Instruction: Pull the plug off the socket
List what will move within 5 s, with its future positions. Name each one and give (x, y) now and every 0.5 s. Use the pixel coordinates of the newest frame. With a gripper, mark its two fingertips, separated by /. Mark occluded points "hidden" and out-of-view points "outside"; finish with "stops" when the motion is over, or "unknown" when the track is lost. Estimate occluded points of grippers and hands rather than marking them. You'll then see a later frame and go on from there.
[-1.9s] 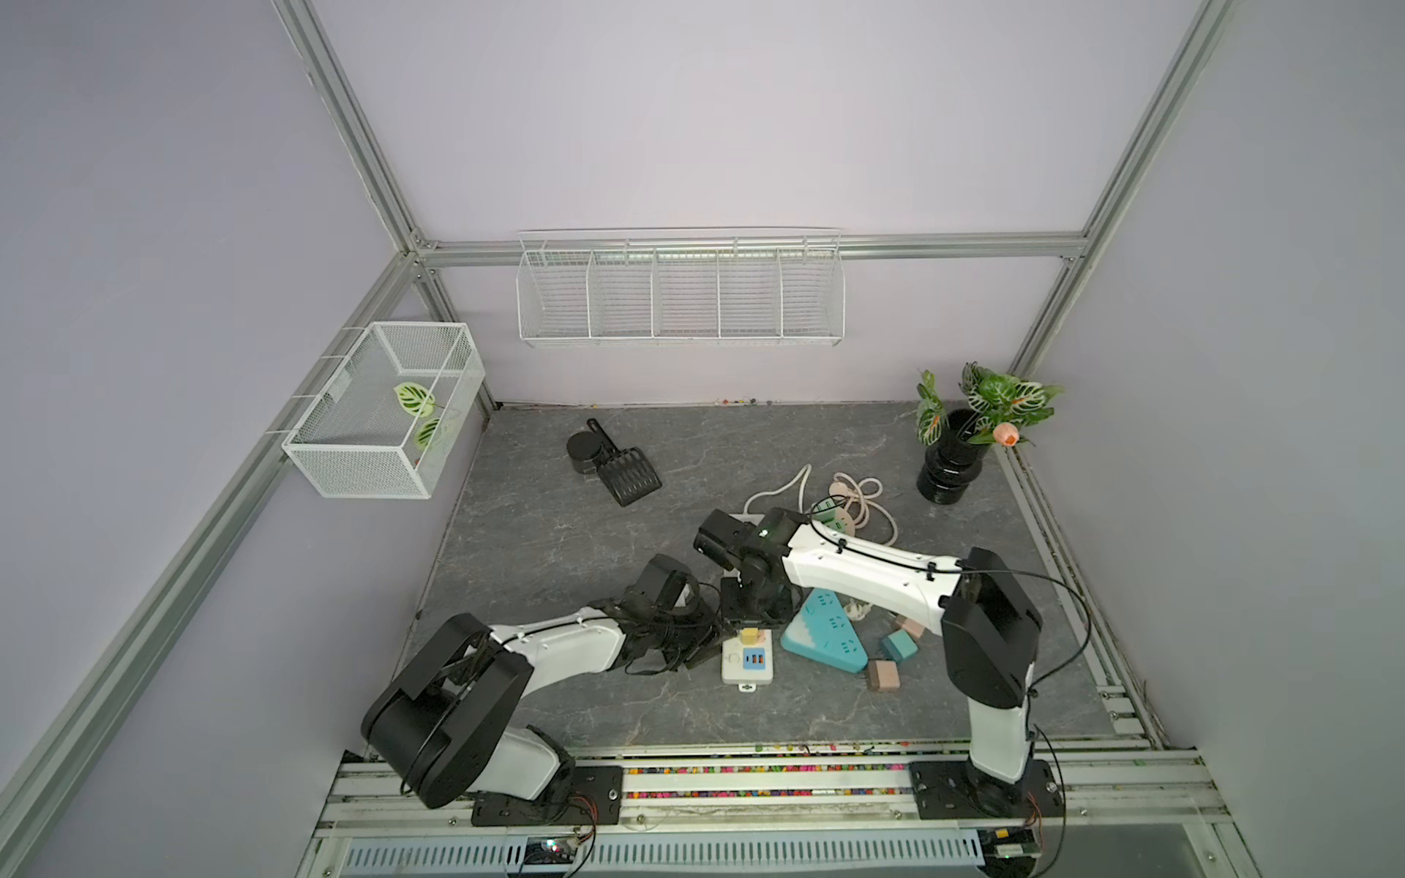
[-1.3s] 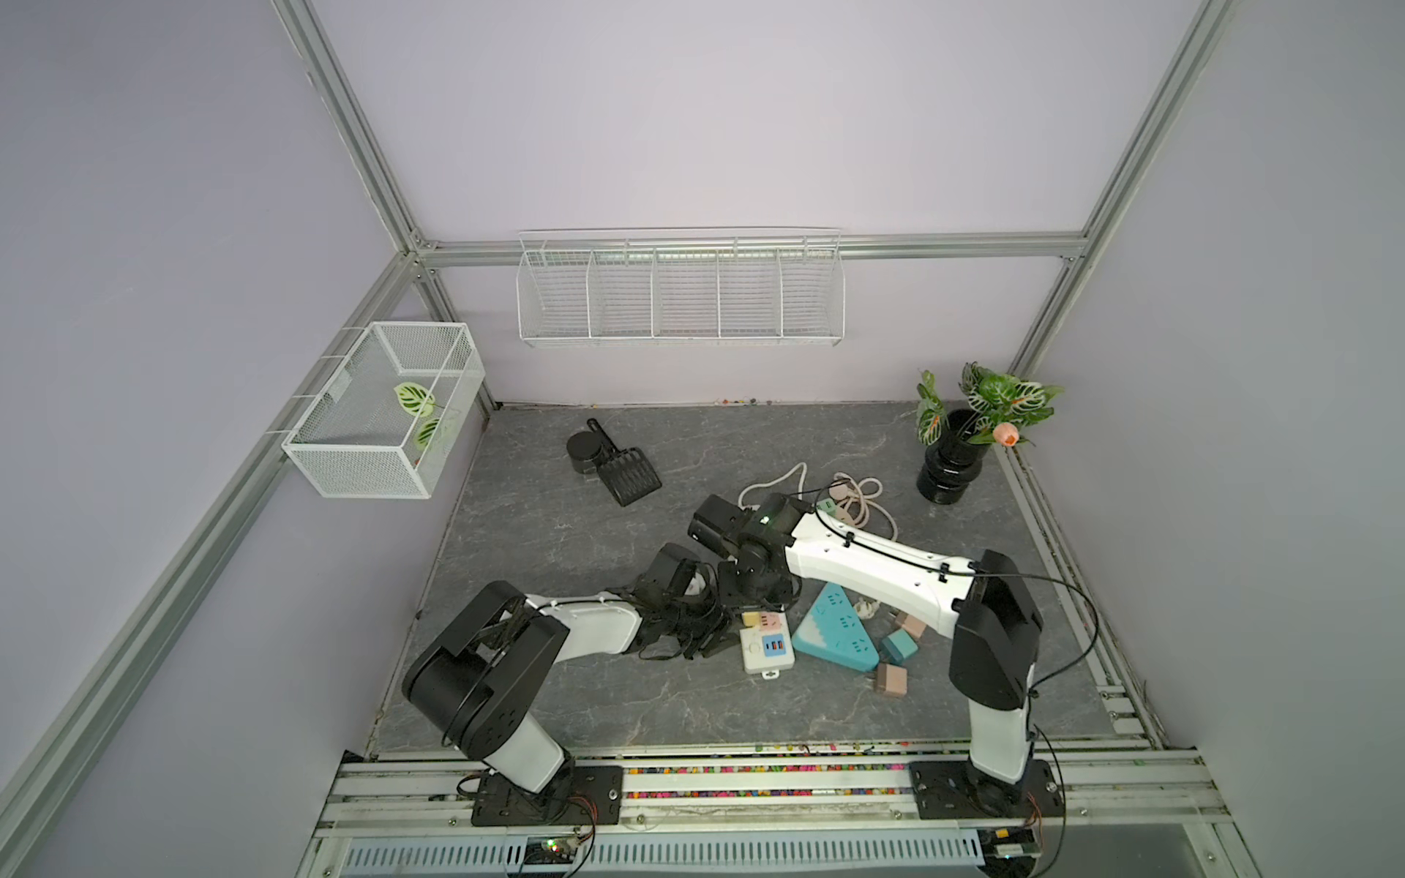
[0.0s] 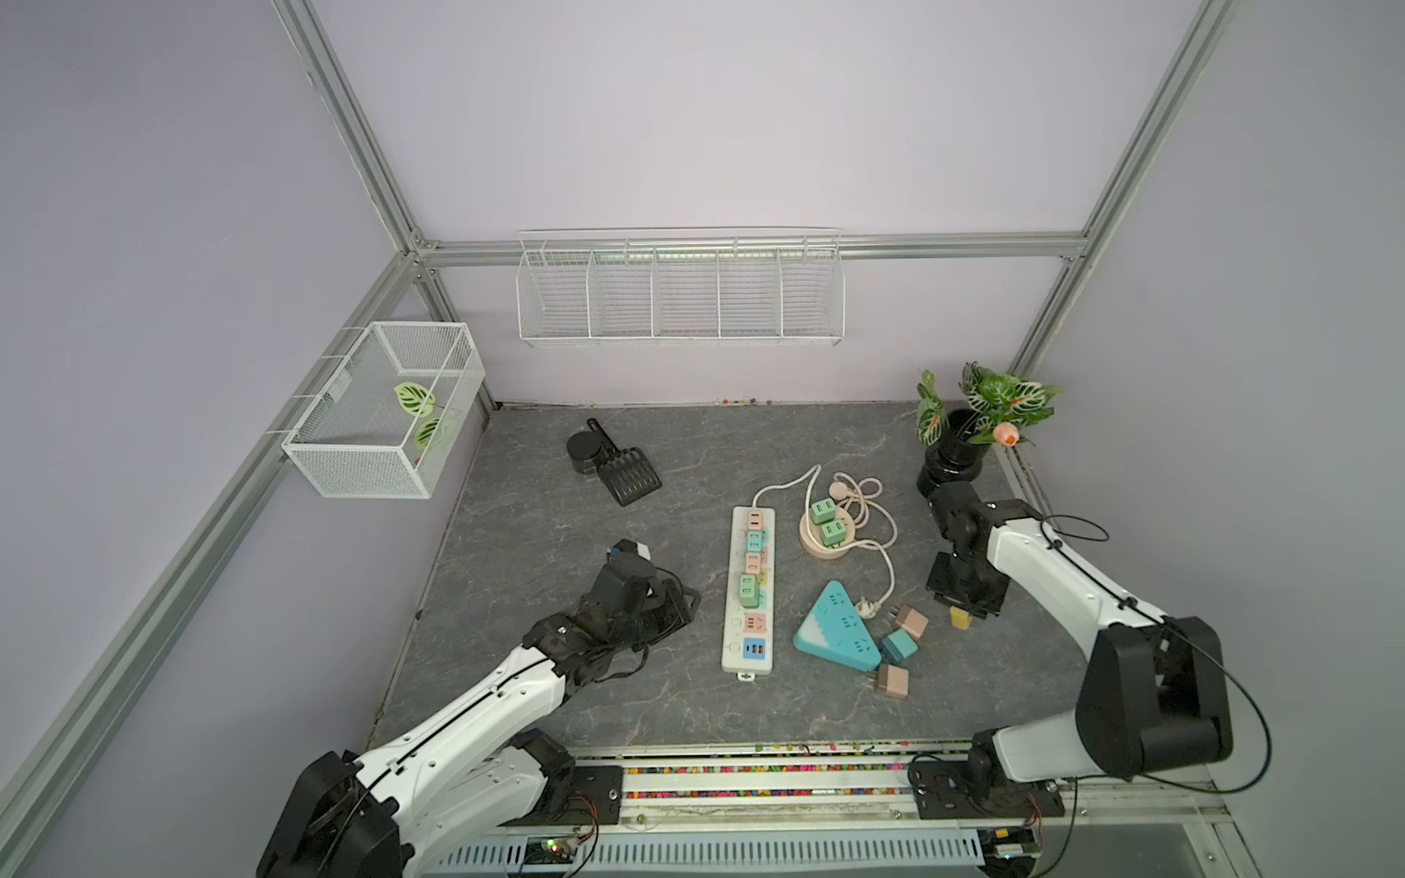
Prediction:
green plug: (749, 590) (749, 590) (749, 590) (749, 590) (749, 590) (749, 590) (755, 590) (765, 590) hidden hidden (921, 565)
left gripper: (698, 590)/(694, 606) (694, 588)/(689, 604) (694, 598)/(689, 613) (705, 602)/(700, 618) (718, 604)/(712, 621) (730, 606)/(723, 622) (734, 607)/(727, 623) (735, 605)/(728, 622) (729, 603)/(722, 618) (713, 592)/(707, 608) (701, 585)/(693, 602)
right gripper: (946, 608)/(973, 615) (931, 599)/(970, 615) (849, 558)/(860, 574) (747, 573)/(761, 587) (734, 583)/(765, 585) (736, 588)/(763, 588) (742, 588)/(768, 588) (751, 588)/(778, 588) (788, 574)/(807, 586) (865, 561)/(876, 579) (925, 554)/(932, 576)

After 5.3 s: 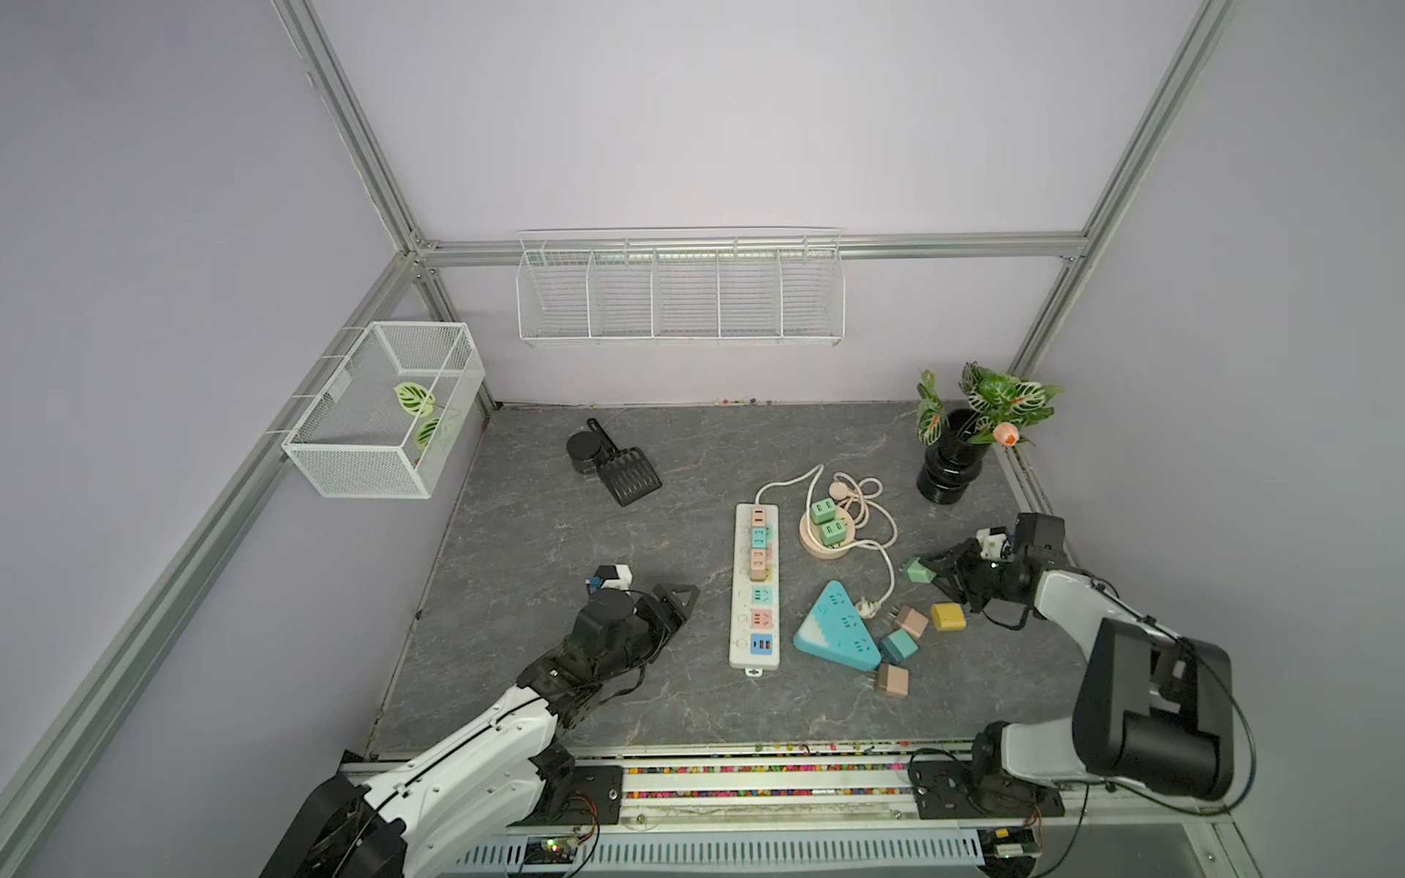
left gripper: (698, 586)/(689, 604) (694, 584)/(685, 601) (690, 580)/(683, 600) (710, 565)/(705, 584) (718, 576)/(712, 591) (731, 583)/(717, 609) (730, 574)/(723, 598) (734, 569)/(724, 588) stops
right gripper: (922, 560)/(931, 582) (924, 558)/(942, 586) (822, 547)/(838, 566) (746, 556)/(759, 573) (740, 564)/(774, 569) (744, 566)/(771, 568) (744, 566)/(771, 566) (744, 563)/(771, 563) (745, 557)/(771, 558) (751, 554)/(777, 558) (773, 546)/(789, 561)

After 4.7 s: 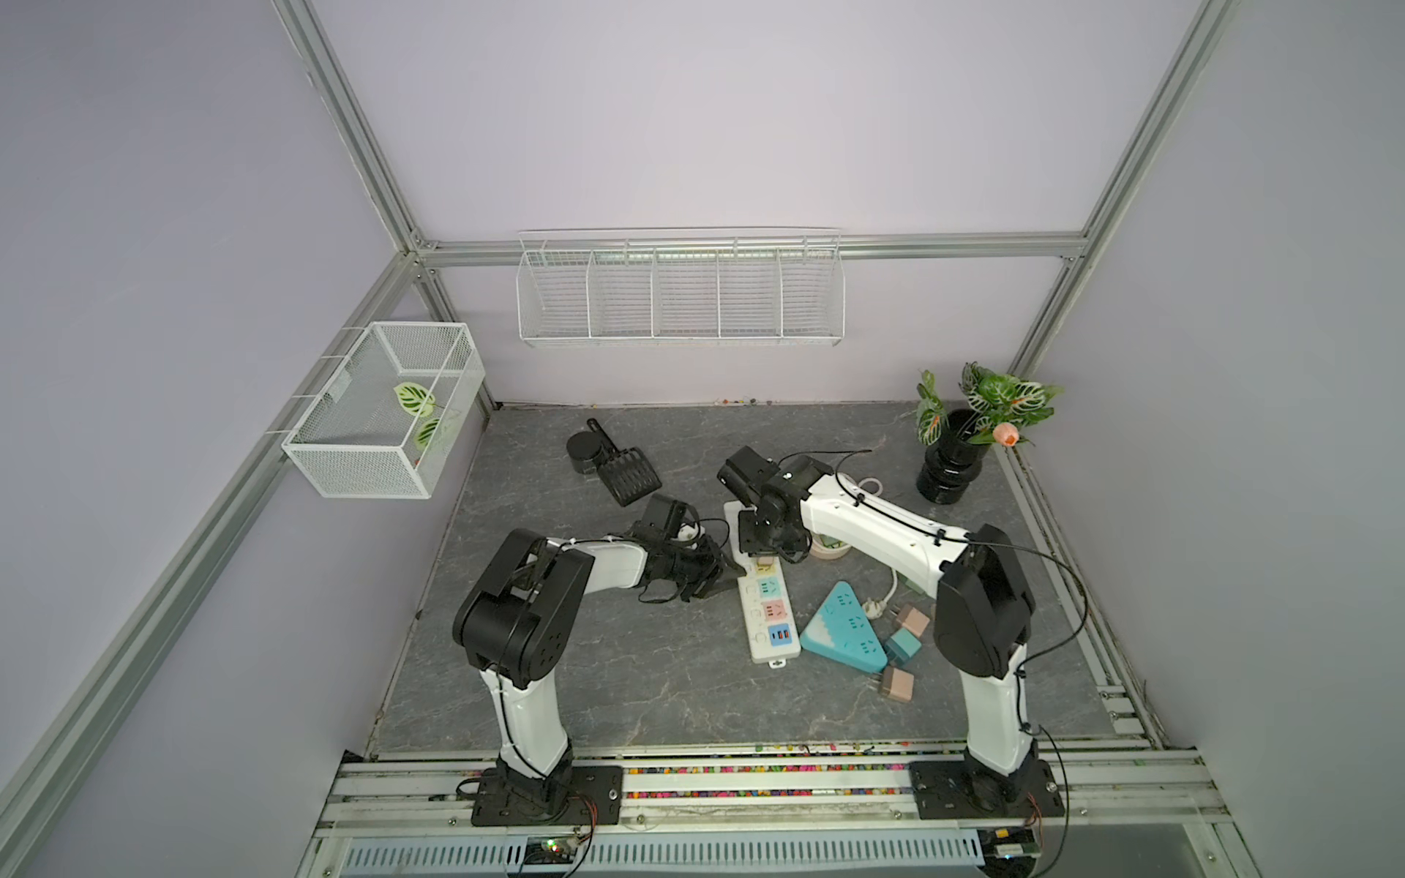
pink plug: (766, 558) (790, 555) (754, 565) (685, 570) (652, 566) (634, 560) (632, 555) (632, 555) hidden hidden hidden
left gripper: (742, 569)/(731, 584) (735, 570)/(724, 586) (692, 532)/(686, 553) (645, 540)/(651, 566) (624, 551)/(636, 582) (612, 558)/(626, 590) (640, 552)/(646, 584) (678, 547)/(676, 573) (706, 555)/(701, 572) (714, 555)/(712, 569) (720, 555)/(716, 569)
right gripper: (753, 553)/(779, 558) (785, 545)/(795, 565) (753, 554)/(763, 574) (685, 559)/(694, 577) (650, 553)/(663, 571) (630, 544)/(648, 562) (693, 532)/(705, 549) (786, 522)/(797, 544) (754, 525)/(771, 539) (740, 536)/(770, 536) (740, 540)/(767, 540)

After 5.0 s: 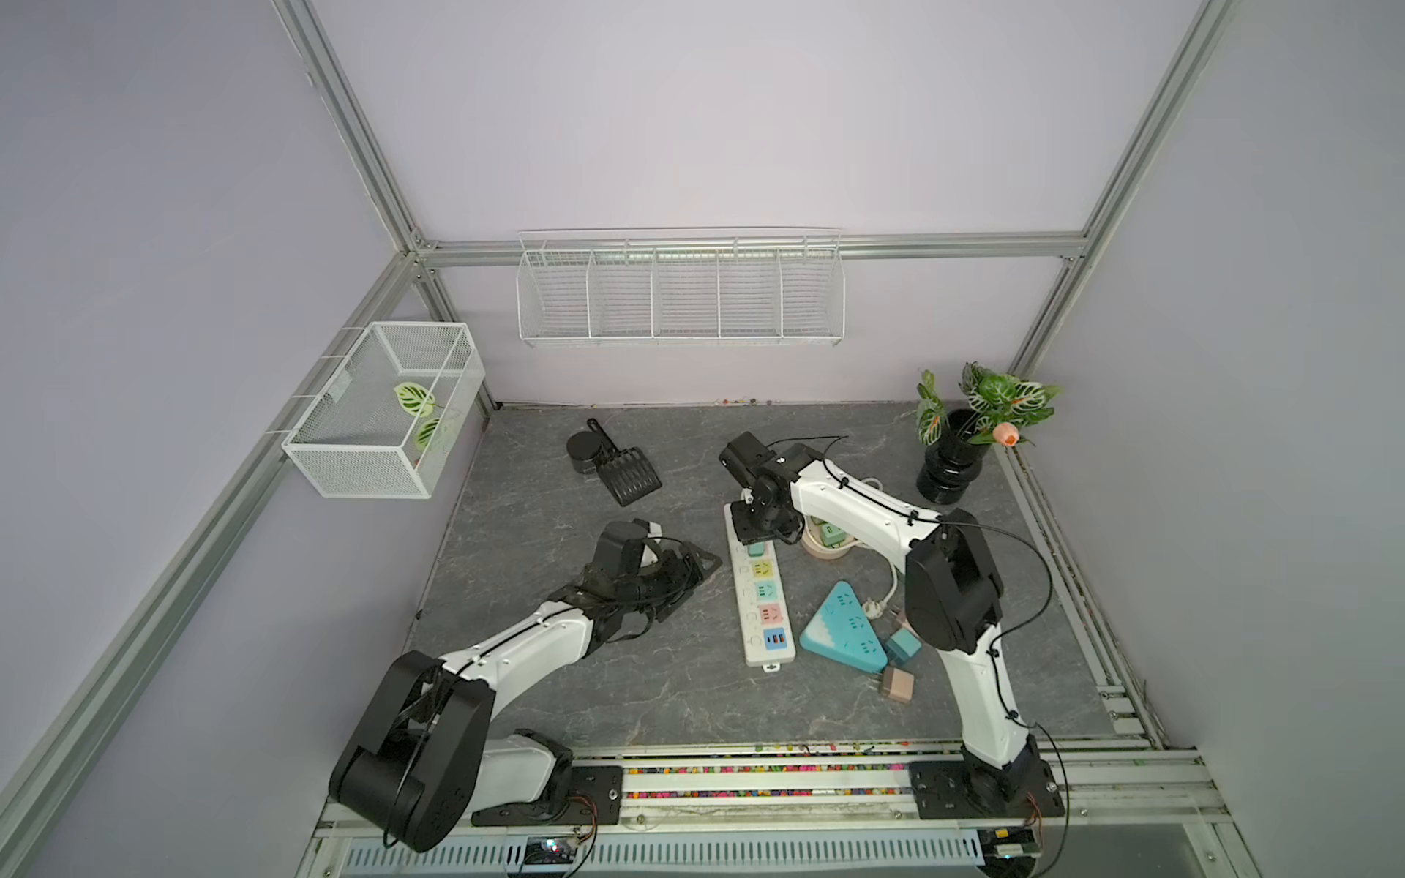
teal plug: (753, 540) (756, 541) (757, 542) (759, 543) (762, 546) (772, 552) (793, 555) (764, 564) (709, 578) (679, 583) (650, 588)
left gripper: (720, 555)/(716, 569) (729, 552)/(721, 571) (736, 548)/(725, 571) (739, 548)/(728, 566) (744, 550)/(732, 568) (748, 551)/(735, 570) (746, 528)/(737, 544) (704, 525)/(702, 545) (647, 538)/(652, 569) (639, 542)/(646, 575) (630, 546)/(639, 581)
right gripper: (740, 540)/(766, 540) (742, 541)/(769, 540) (744, 542)/(771, 540) (745, 543)/(772, 541) (749, 546)/(775, 543) (759, 552)/(785, 551) (785, 548)/(802, 561) (760, 554)/(771, 573) (708, 569)/(719, 586) (689, 570)/(699, 587) (669, 572)/(679, 588)

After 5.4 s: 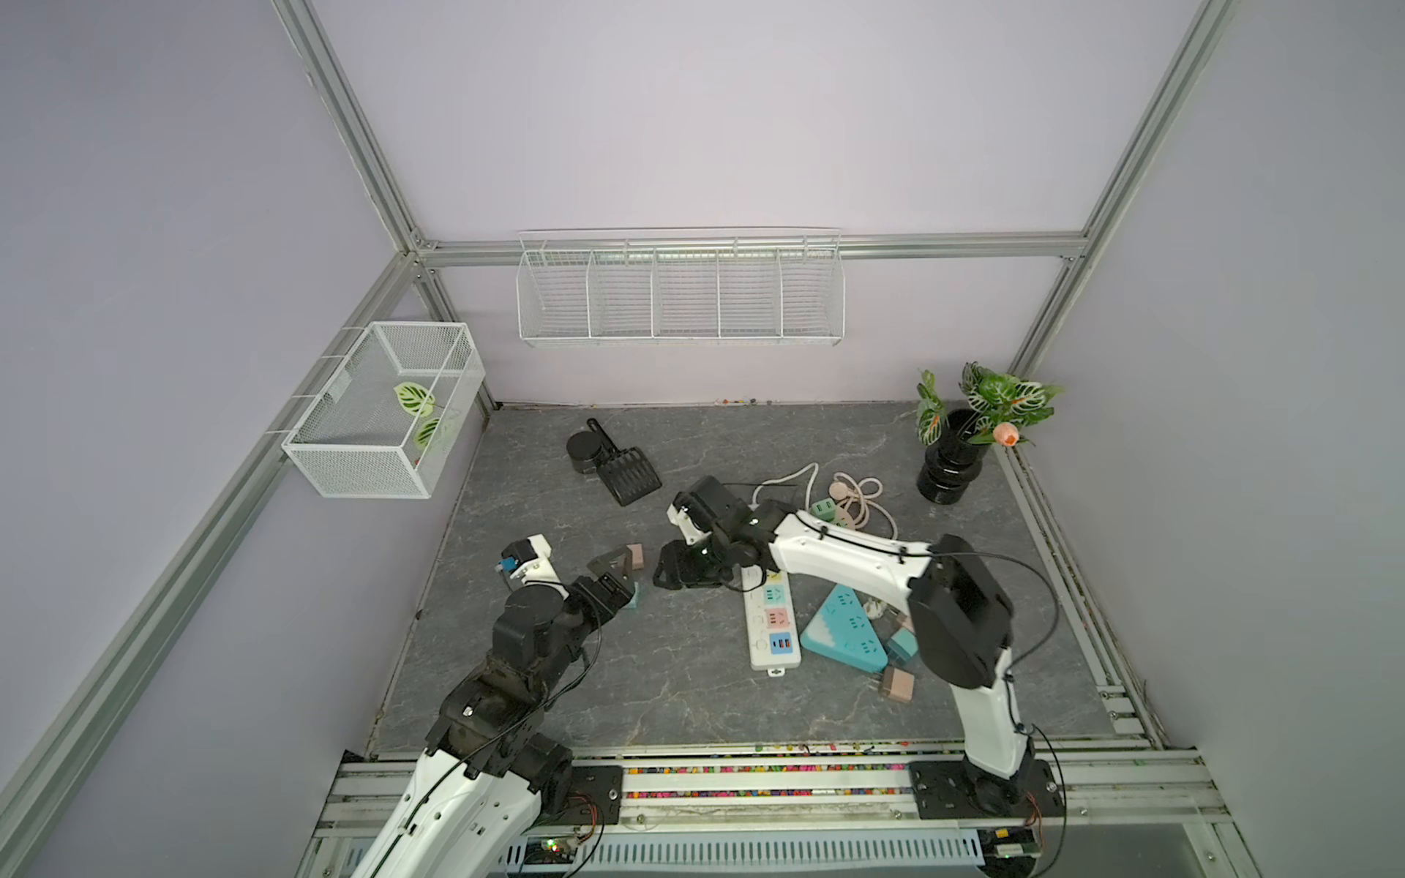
pink plug: hidden (760, 525) (760, 525) (760, 525) (760, 525) (762, 527) (757, 529) (755, 525) (771, 524) (765, 528) (714, 556)
left gripper: (623, 549)/(634, 586) (668, 543)/(665, 572) (702, 543)/(695, 564) (728, 538)/(719, 555) (747, 538)/(727, 565) (750, 545)/(736, 568) (748, 538)/(737, 560) (746, 540)/(735, 560) (736, 531)/(727, 548) (696, 525)/(694, 549) (642, 541)/(651, 573)
right gripper: (654, 573)/(663, 588) (745, 536)/(758, 558) (757, 526)/(771, 544) (748, 524)/(775, 526) (747, 522)/(775, 522) (749, 523)/(776, 523) (744, 524)/(770, 524) (742, 518)/(768, 520) (763, 516)/(783, 524) (762, 515)/(777, 533) (711, 543)/(727, 562)

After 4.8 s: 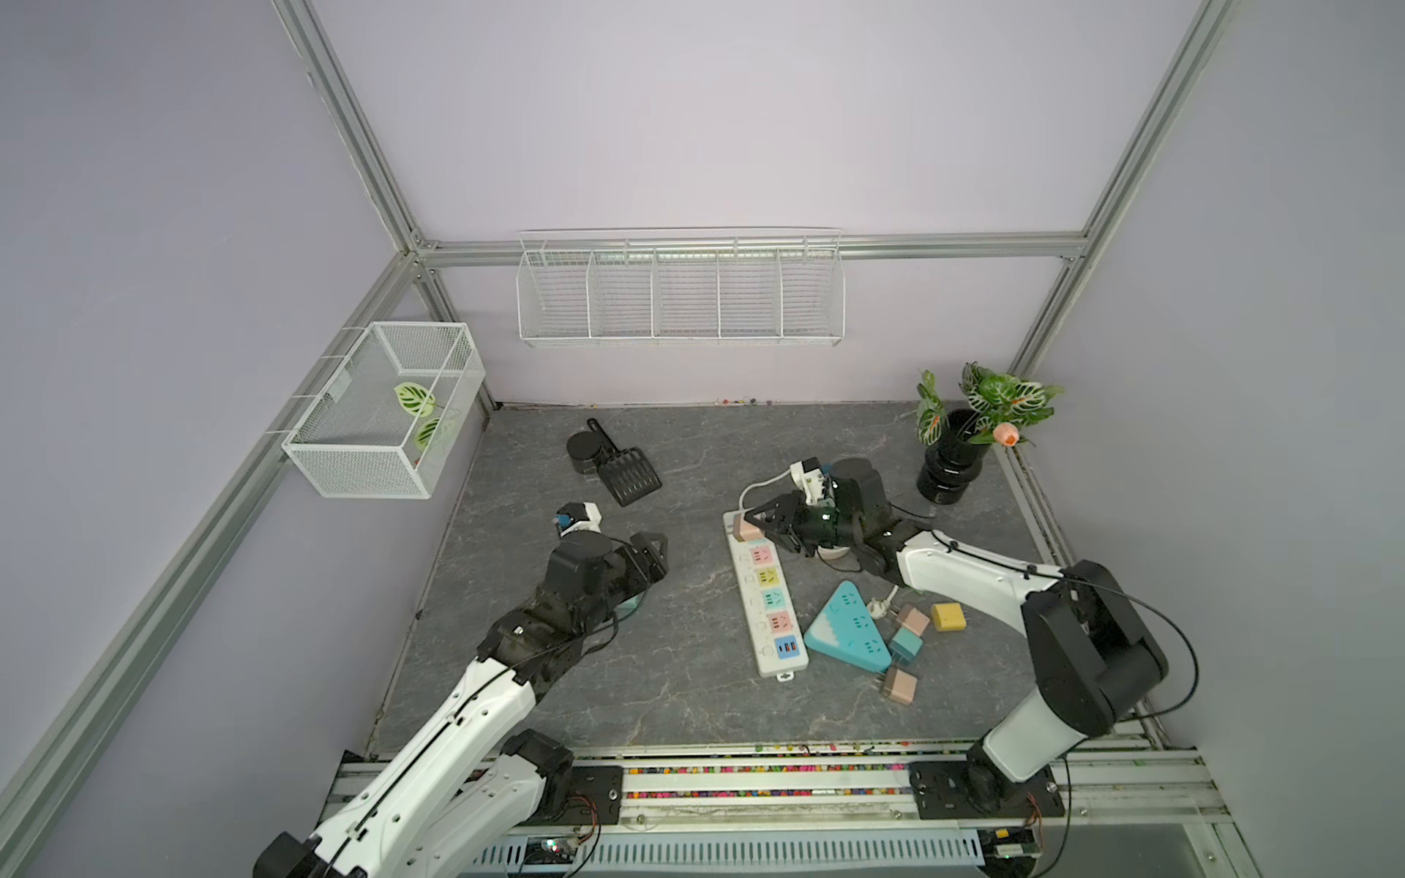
pink plug: (749, 529) (675, 587) (633, 619) (616, 637) stops
left gripper: (663, 533)/(667, 564) (618, 550)/(632, 583) (598, 559)/(614, 594) (597, 569)/(609, 607) (628, 551)/(632, 590) (696, 536)/(685, 562) (751, 525)/(744, 538) (756, 525)/(748, 539) (772, 526)/(763, 543) (803, 531)/(792, 549) (823, 540)/(810, 560)
right gripper: (746, 516)/(762, 536) (670, 573)/(688, 591) (624, 608)/(646, 619) (614, 621)/(632, 641) (652, 590)/(665, 615) (845, 549)/(856, 577) (841, 540)/(854, 560) (826, 533)/(847, 541) (820, 533)/(846, 533) (829, 544)/(854, 541) (836, 553)/(861, 549)

